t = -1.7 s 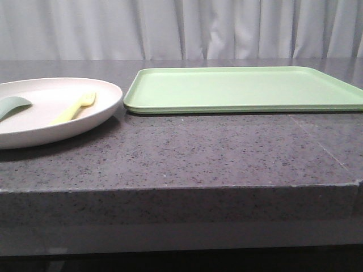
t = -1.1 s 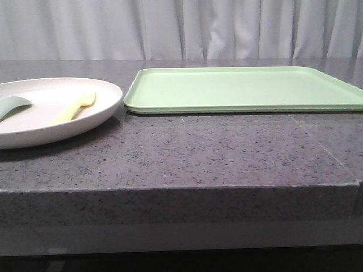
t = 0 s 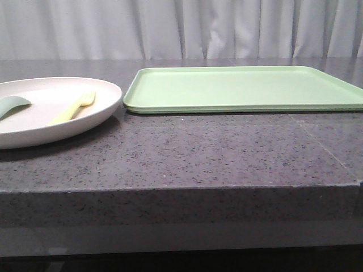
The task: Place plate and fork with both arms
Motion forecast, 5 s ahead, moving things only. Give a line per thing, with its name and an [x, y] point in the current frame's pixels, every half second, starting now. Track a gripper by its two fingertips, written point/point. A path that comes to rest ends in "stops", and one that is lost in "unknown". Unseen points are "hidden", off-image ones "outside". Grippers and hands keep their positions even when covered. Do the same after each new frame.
pale pink plate: [50, 112] [50, 112] [50, 112] [50, 112] [50, 112] [50, 112] [50, 112] [50, 112] [45, 103] [42, 87] [107, 39]
yellow fork: [74, 108] [74, 108] [74, 108] [74, 108] [74, 108] [74, 108] [74, 108] [74, 108] [68, 101] [66, 87] [152, 37]
grey-green spoon: [10, 107] [10, 107] [10, 107] [10, 107] [10, 107] [10, 107] [10, 107] [10, 107] [6, 96] [4, 79] [82, 37]
robot's left gripper: outside outside outside outside outside outside outside outside outside outside [40, 27]/[41, 26]

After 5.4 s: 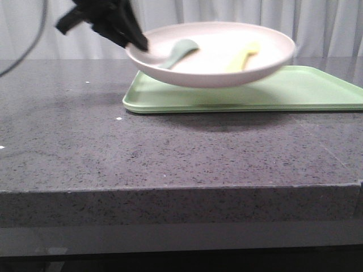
pale pink plate: [210, 54] [239, 71] [238, 78] [238, 82] stops
yellow fork: [242, 57] [264, 72] [262, 78] [261, 82] stops
grey-green spoon: [179, 53] [209, 71] [208, 78] stops
robot's left gripper: [139, 47]/[140, 46] [171, 69]/[172, 68] [171, 79]/[173, 78] [163, 76]/[174, 69] [112, 7]/[114, 7] outside outside outside outside stops
robot's right gripper: outside outside outside outside outside outside outside outside outside [255, 52]/[291, 58] [247, 75]/[280, 80]

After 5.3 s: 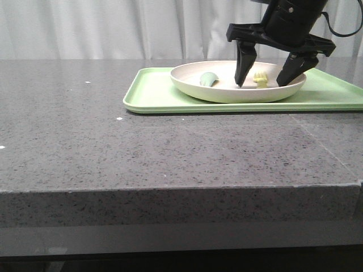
yellow fork: [261, 82] [262, 79] [265, 54] [299, 66] [325, 77] [325, 86] stops
robot's right gripper: [247, 77]/[279, 81] [260, 79]/[266, 80] [263, 55]/[268, 56] [321, 29]/[327, 29] [323, 76]/[329, 76] [320, 76]/[333, 76] [334, 38]/[349, 38] outside outside outside outside

